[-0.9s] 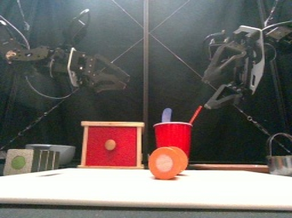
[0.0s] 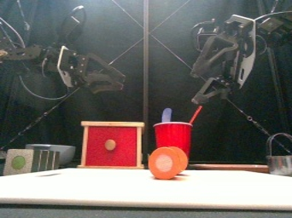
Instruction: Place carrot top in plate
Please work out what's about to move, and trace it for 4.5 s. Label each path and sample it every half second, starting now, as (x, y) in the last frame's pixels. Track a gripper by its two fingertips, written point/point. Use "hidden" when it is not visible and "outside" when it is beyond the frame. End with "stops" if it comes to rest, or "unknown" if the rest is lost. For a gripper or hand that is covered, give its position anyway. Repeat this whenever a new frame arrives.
toy carrot top with green leaves: (173, 160) (173, 160) (173, 160) (173, 160) (175, 158) (176, 156) (188, 135) (235, 131) (256, 141) (259, 151)
left gripper: (125, 78)/(123, 88) (125, 78)/(123, 88) (125, 78)/(123, 88) (125, 78)/(123, 88) (124, 77)/(122, 87) (123, 76)/(122, 87) (122, 76)/(121, 86) (128, 68)/(127, 80) (134, 68)/(131, 79) (135, 69)/(132, 81)
right gripper: (192, 75)/(193, 101) (180, 97)/(195, 121) (169, 120)/(196, 141) (158, 142)/(198, 161) (159, 146)/(195, 162) (159, 150)/(192, 163) (173, 136)/(199, 145) (224, 131)/(247, 137) (247, 142)/(268, 146) (252, 153)/(273, 156)

